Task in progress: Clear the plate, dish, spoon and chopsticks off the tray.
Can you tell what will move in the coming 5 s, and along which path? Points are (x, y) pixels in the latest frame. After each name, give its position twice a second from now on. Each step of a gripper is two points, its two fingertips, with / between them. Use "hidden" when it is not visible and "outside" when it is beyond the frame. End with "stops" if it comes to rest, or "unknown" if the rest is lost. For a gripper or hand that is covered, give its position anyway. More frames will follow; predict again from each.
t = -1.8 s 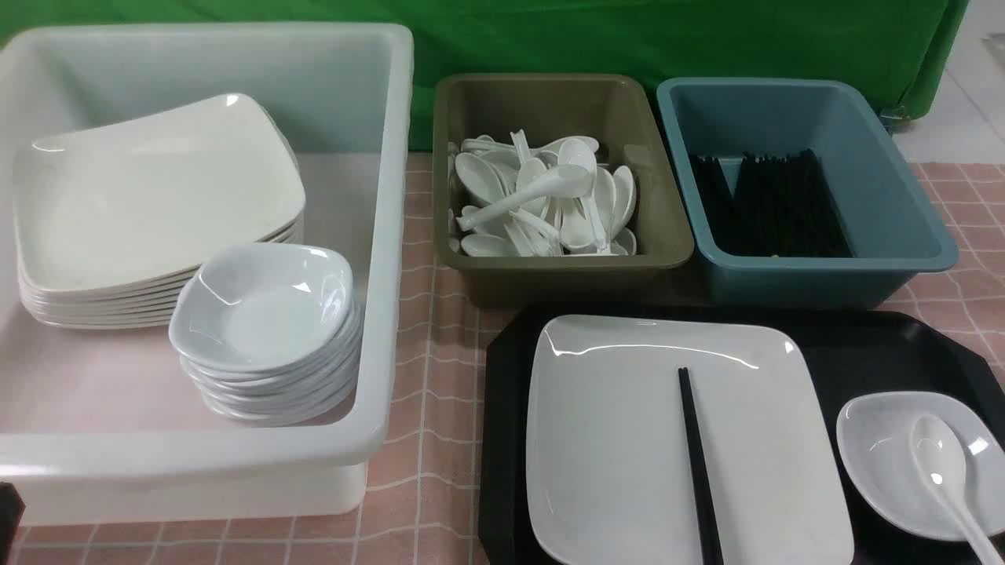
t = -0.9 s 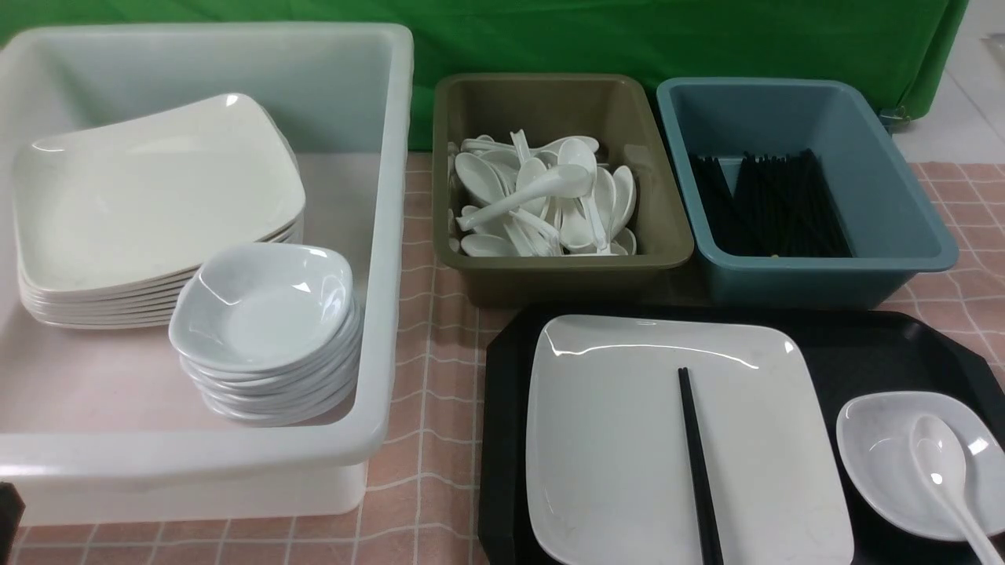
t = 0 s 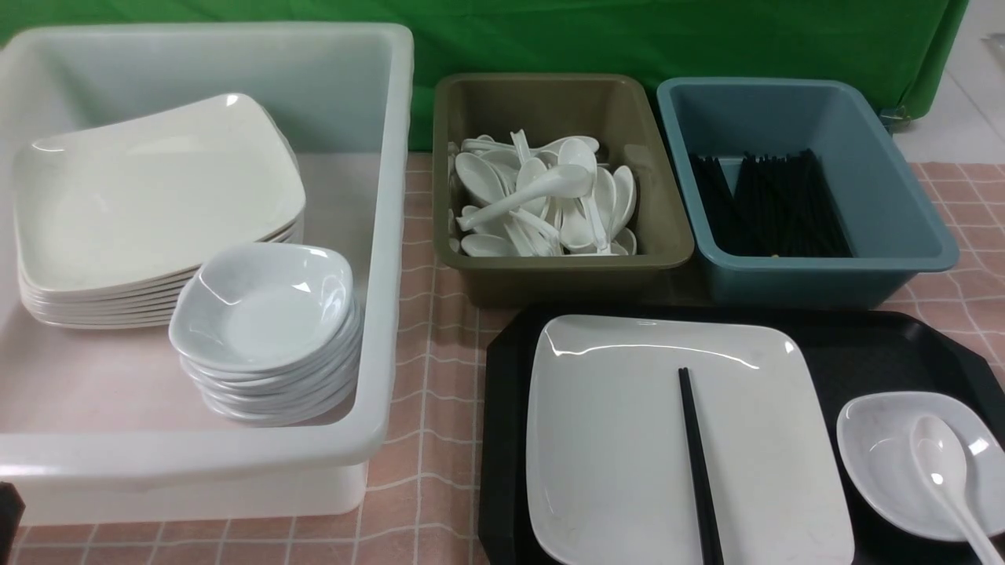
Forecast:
white soup spoon: (952, 483) (952, 483) (952, 483) (945, 490) (931, 483) (955, 358) (688, 97) (612, 193) stops
robot's right gripper: outside outside (970, 507)/outside (917, 514)/(978, 509) (918, 498)/(958, 495) (925, 356)/(968, 355) (656, 96)/(689, 94) (600, 141)/(654, 136) (765, 36)/(769, 36) outside (1001, 532)/outside

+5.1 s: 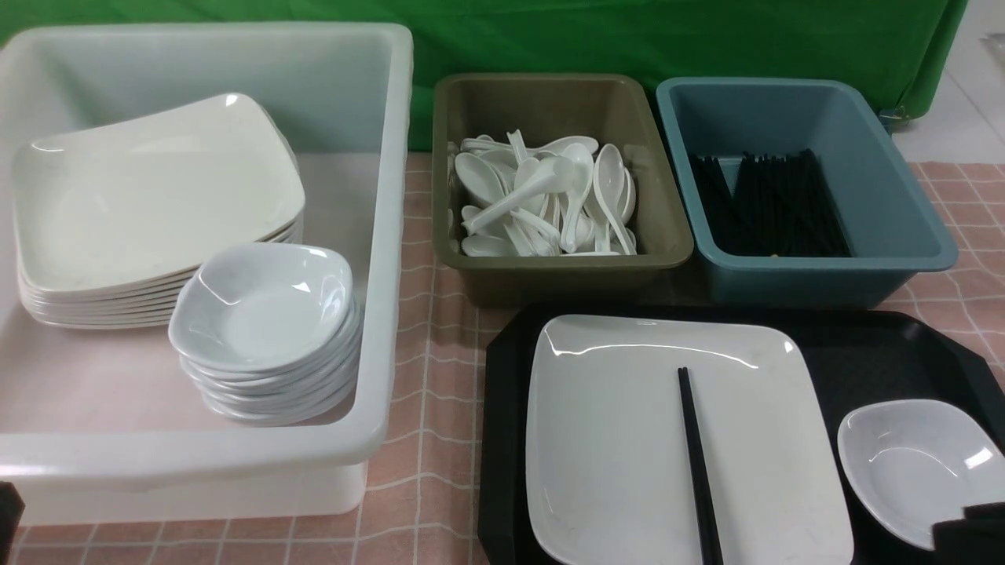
black chopsticks: (700, 474) (700, 474) (720, 441) (753, 386) (796, 286) (840, 83) (744, 173) (751, 206) stops
robot's right gripper: (953, 537)/(986, 522) (734, 546)/(797, 537) (682, 520)/(746, 509) (708, 531)/(730, 526) (785, 287)/(808, 283) (822, 52)/(842, 54) (802, 95)/(845, 100) (994, 258)/(1000, 257) outside/(973, 555) (880, 554)/(922, 513) (891, 537)/(907, 518)

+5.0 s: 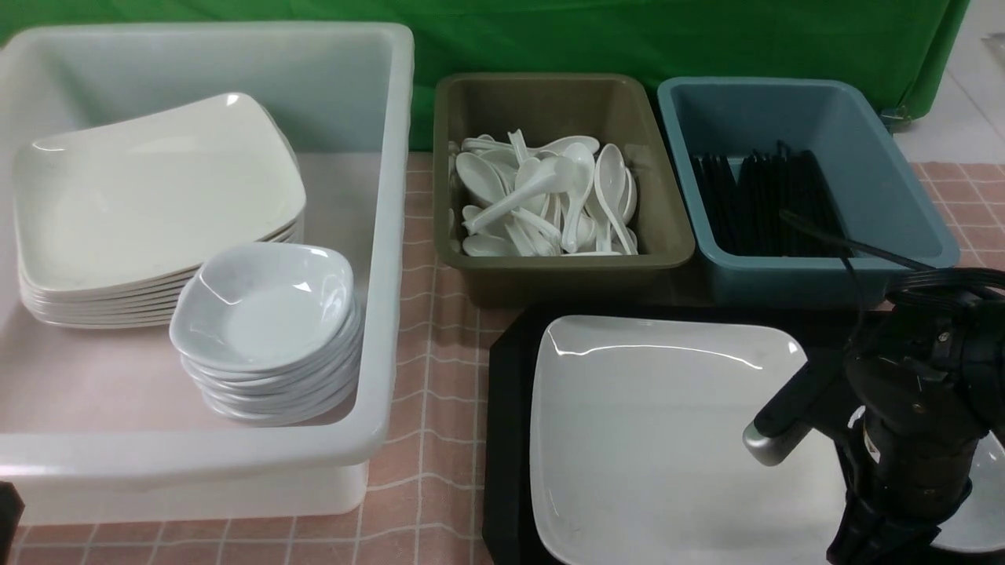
small white dish: (934, 474) (794, 279) (448, 127) (267, 258) (256, 300) (256, 301) (256, 301) (256, 301) (256, 301) (256, 301) hidden
robot's left gripper: outside/(1, 492) outside/(1, 492) outside/(1, 492) outside/(1, 492) outside/(1, 492) outside/(1, 492) outside/(1, 492) (8, 485)/(10, 485) outside (212, 246)/(212, 246) (599, 517)/(618, 520)
robot's right gripper: (891, 537)/(907, 518) (932, 386)/(941, 378) (465, 127)/(473, 118) (275, 297)/(277, 278) (274, 287)/(284, 236) (544, 158)/(547, 149) (999, 335)/(1003, 332) outside outside stops

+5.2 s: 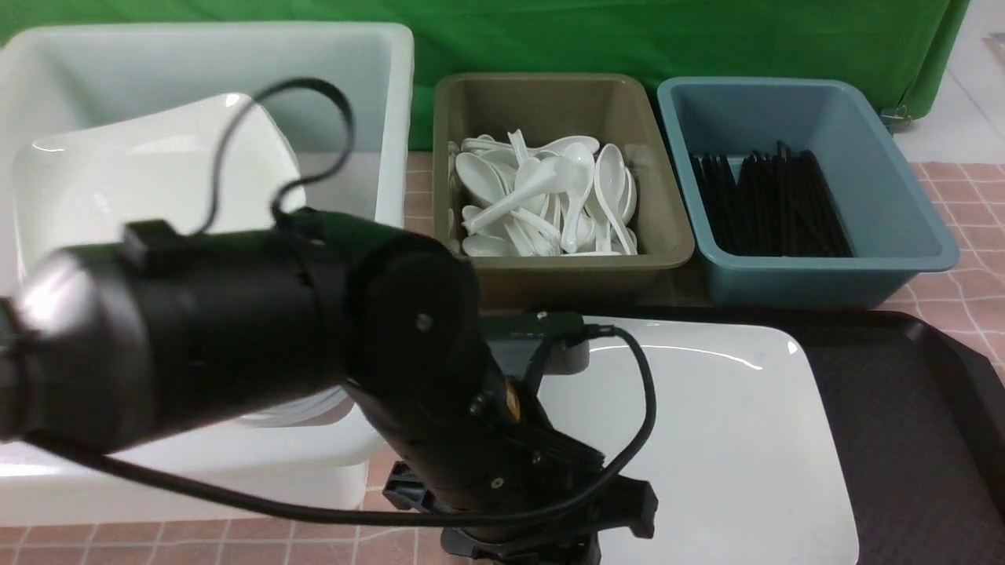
white square plate: (689, 446) (689, 446) (709, 440) (725, 432) (737, 428) (752, 414) (567, 192) (121, 40) (111, 121) (127, 146) (144, 170)
robot's left gripper: (543, 553)/(589, 559) (536, 553)/(606, 554) (574, 512)/(638, 507) (591, 505)/(650, 486) (601, 491)/(624, 479) (625, 429)/(628, 428) (452, 153)/(455, 150) outside outside outside/(4, 195) outside/(33, 174)

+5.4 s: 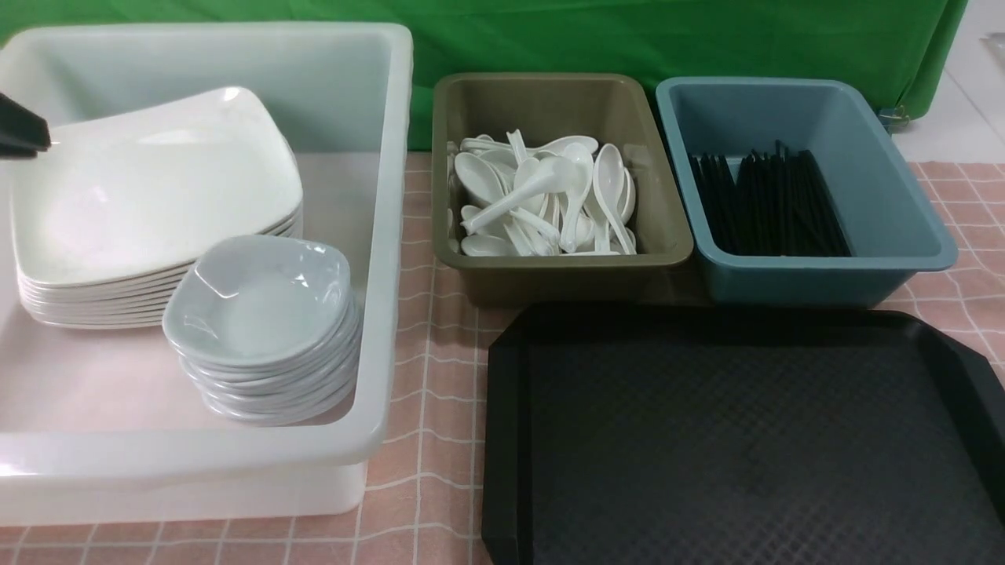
robot's left gripper: (31, 137)/(38, 132) (42, 96)/(43, 95) (224, 136)/(225, 135) (247, 183)/(248, 183) (292, 299)/(293, 300) (236, 348)/(238, 348) (161, 381)/(162, 382) (37, 439)/(39, 439) (14, 489)/(17, 489) stops

